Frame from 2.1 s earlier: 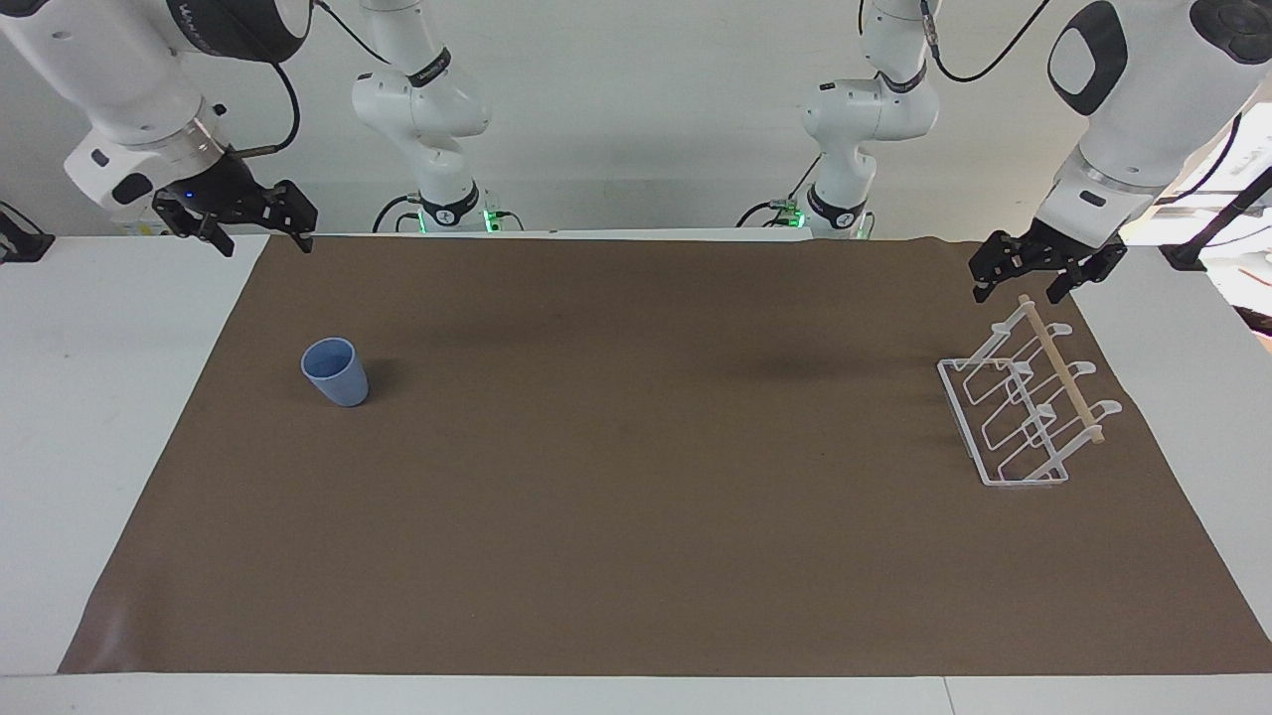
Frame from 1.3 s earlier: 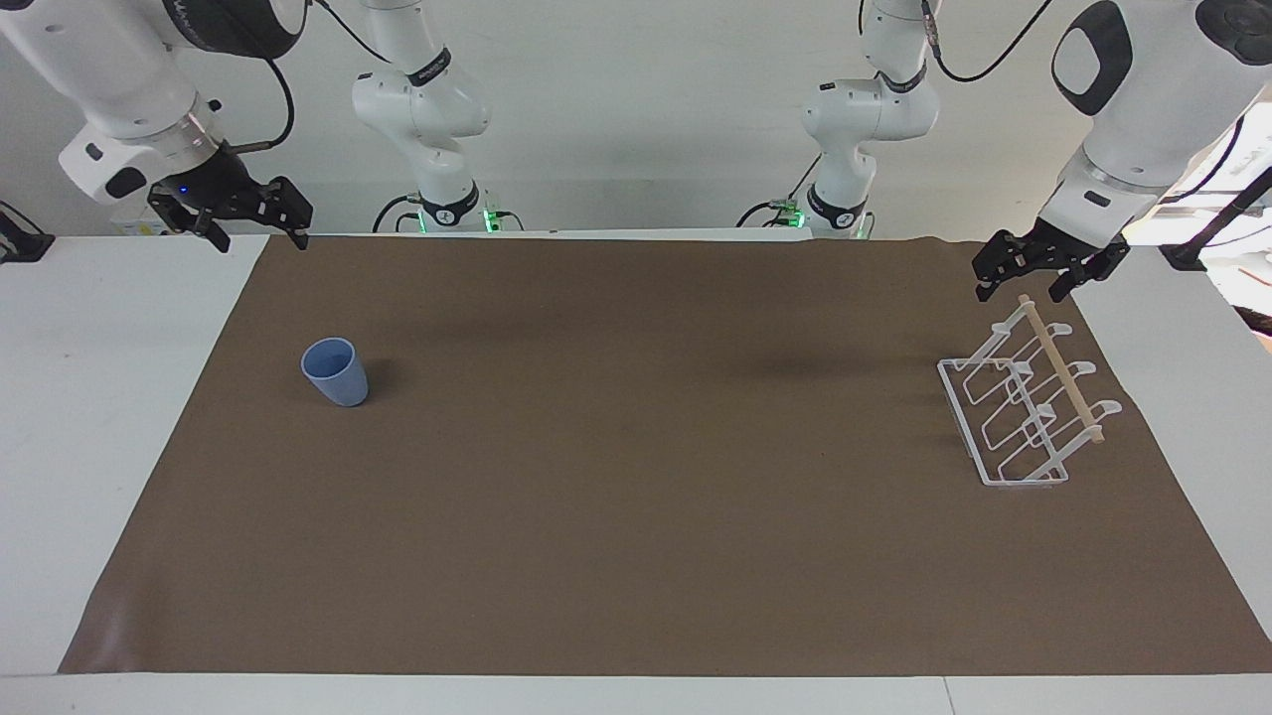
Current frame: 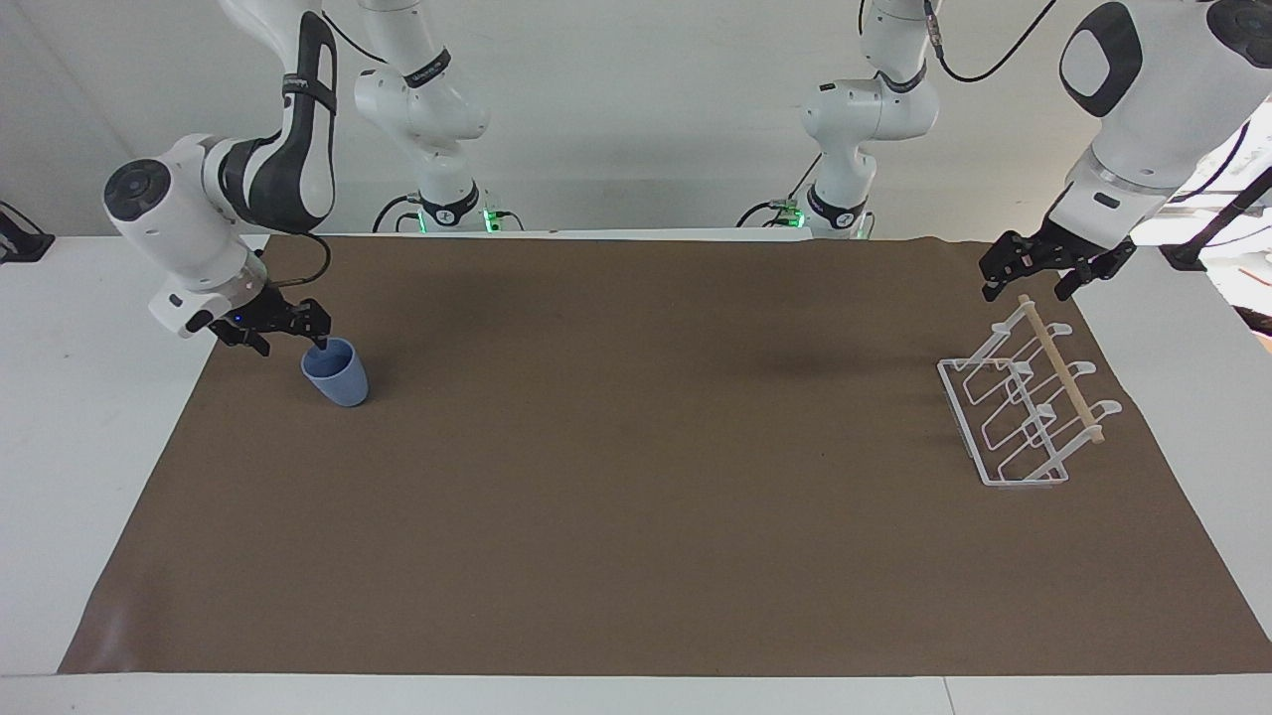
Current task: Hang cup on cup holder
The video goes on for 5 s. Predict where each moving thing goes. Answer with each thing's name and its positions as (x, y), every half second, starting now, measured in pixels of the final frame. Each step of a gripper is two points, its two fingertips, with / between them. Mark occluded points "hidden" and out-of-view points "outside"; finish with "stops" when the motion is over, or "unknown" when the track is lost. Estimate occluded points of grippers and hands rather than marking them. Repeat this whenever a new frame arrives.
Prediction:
blue cup: (336, 371) (336, 371) (339, 361) (378, 317) (489, 255) (644, 257) (729, 277) stops
robot's left gripper: (992, 294)/(1061, 293) (992, 294)/(1060, 293) (993, 295)/(1060, 292) (974, 294)/(1032, 280) (917, 300)/(948, 265) (844, 296)/(837, 249) (810, 293)/(794, 240) (782, 305)/(770, 253) (770, 325)/(759, 276) (759, 322)/(758, 288) (749, 318)/(751, 285)
robot's right gripper: (276, 349)/(328, 343) (296, 355)/(337, 351) (325, 359)/(331, 358) (354, 326)/(358, 325) (471, 265)/(473, 263) (661, 275)/(663, 273) (712, 285)/(715, 284) (715, 289)/(717, 289) (715, 289)/(717, 289) (714, 289)/(716, 288) (707, 282)/(723, 277)

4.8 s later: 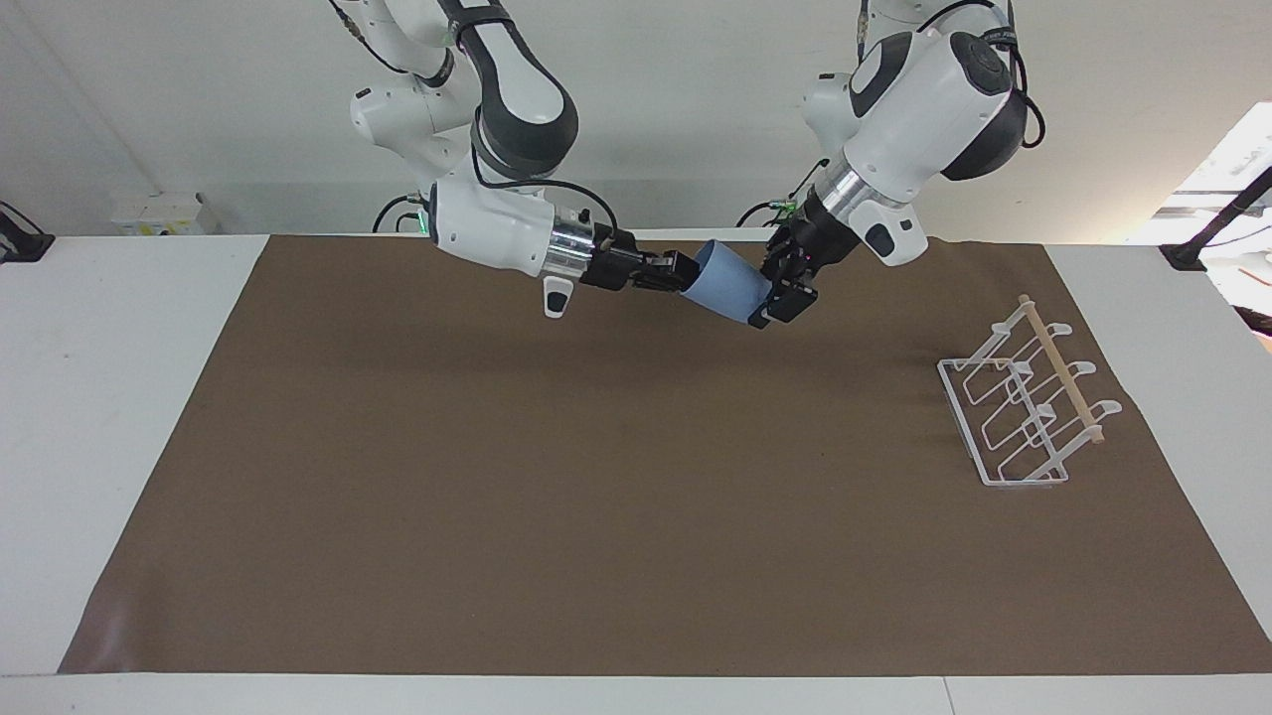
blue cup: (729, 284) (729, 284) (831, 312) (983, 321) (1049, 328) (1058, 381) (1062, 391) (1053, 402) (1025, 424) stops
robot's left gripper: (753, 319)/(754, 286) (757, 320)/(758, 286) (859, 340)/(859, 304) (1029, 340)/(1025, 300) (1103, 343)/(1090, 299) (1105, 391)/(1088, 348) (1117, 397)/(1098, 355) (1102, 407)/(1083, 366) (1102, 426)/(1075, 371) (1103, 408)/(1080, 349) (1094, 359)/(1110, 297)
robot's right gripper: (712, 289)/(719, 287) (636, 270)/(671, 258) (485, 239)/(536, 228) (339, 245)/(401, 244) (258, 247)/(326, 254) (233, 257)/(302, 266) (245, 249)/(314, 257) stops

